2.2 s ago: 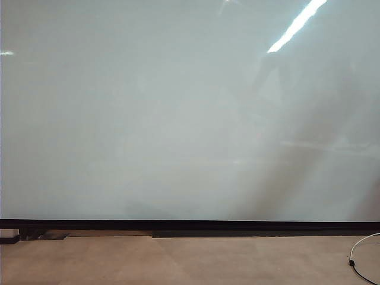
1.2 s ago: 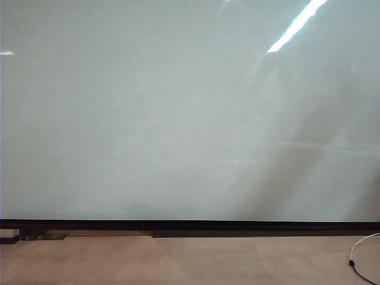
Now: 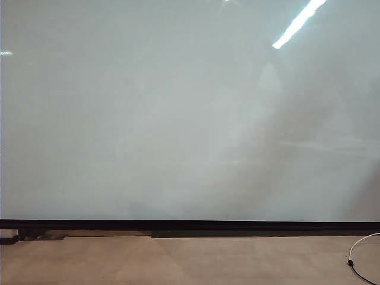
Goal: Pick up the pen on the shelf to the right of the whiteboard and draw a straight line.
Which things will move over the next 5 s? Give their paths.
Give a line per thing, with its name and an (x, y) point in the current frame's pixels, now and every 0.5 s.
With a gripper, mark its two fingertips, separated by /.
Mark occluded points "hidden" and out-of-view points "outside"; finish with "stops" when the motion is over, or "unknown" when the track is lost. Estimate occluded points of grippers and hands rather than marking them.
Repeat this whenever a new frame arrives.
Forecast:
white marker pen with black tip: hidden hidden hidden (313, 99) (261, 109) (224, 102) (229, 104) (237, 107) (242, 106) (258, 106) (265, 102)
robot's right gripper: outside outside outside (323, 87)/(328, 87) (262, 103)/(266, 104) (225, 89)/(228, 90) (233, 102)/(237, 102) (243, 106)/(247, 106) (250, 103)/(254, 103) (258, 103)/(262, 103) (290, 104)/(295, 103)

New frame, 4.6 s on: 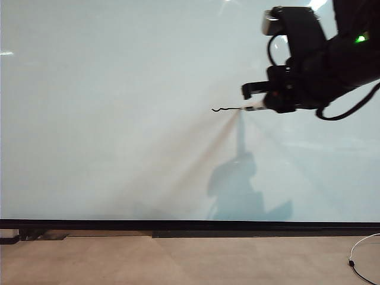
white marker pen with black tip: (261, 106) (266, 101) (271, 99) (272, 104) (274, 105) (284, 107) (304, 101) (335, 85) hidden hidden hidden
robot's right gripper: (267, 103)/(271, 102) (288, 103)/(292, 103) (276, 95)/(280, 95) (278, 101)/(282, 101) (280, 101)/(284, 100) (290, 106)/(295, 105) (317, 99)/(321, 98) (338, 83)/(343, 82) outside outside outside

